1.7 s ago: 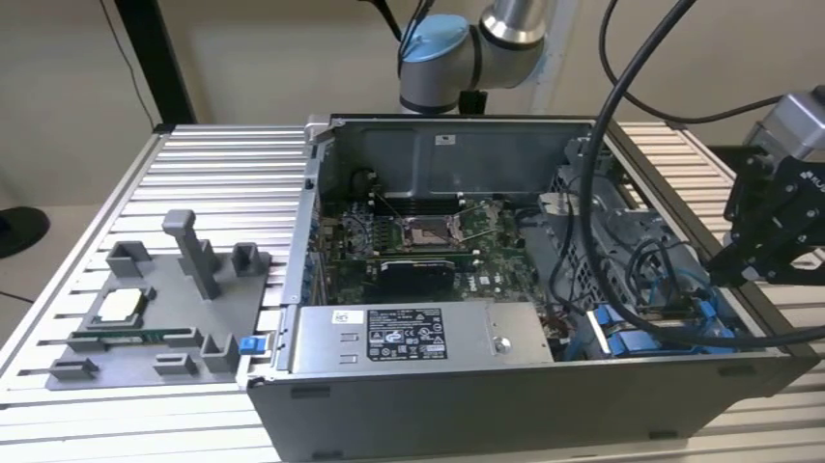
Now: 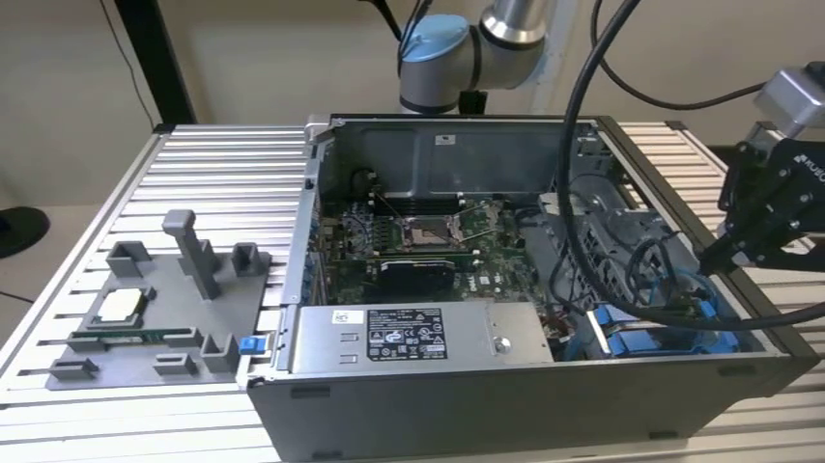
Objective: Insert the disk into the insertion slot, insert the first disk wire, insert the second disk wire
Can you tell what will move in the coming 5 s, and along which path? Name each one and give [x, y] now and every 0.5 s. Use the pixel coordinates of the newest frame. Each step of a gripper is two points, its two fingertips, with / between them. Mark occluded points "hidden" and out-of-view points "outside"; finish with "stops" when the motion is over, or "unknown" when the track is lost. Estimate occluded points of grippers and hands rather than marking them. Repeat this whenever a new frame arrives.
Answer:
gripper: [711, 264]/[711, 264] [694, 264]/[694, 264] [676, 265]/[676, 265] [667, 269]/[667, 269] [666, 274]/[666, 274] [664, 276]/[664, 276] [653, 280]/[653, 280] [663, 281]/[663, 281] [667, 285]/[667, 285] stops

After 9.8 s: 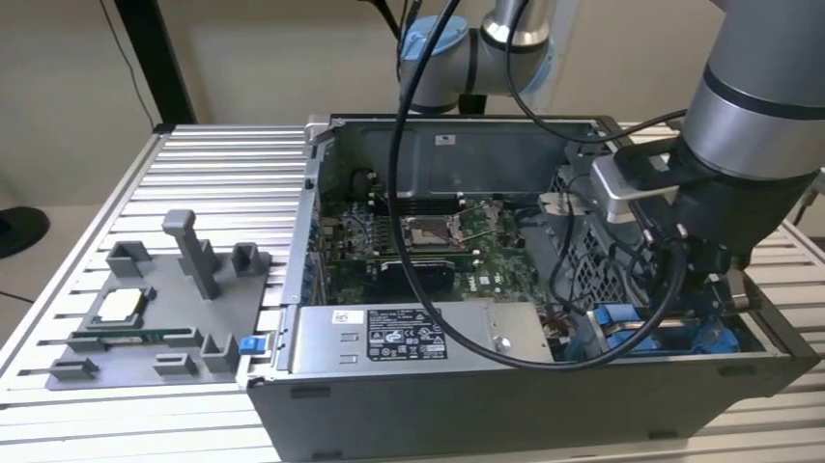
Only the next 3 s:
gripper: [659, 298]/[659, 298] [657, 300]/[657, 300] [640, 262]/[678, 334] [647, 246]/[691, 325] [658, 229]/[706, 309] [670, 210]/[722, 292] [678, 196]/[734, 278]

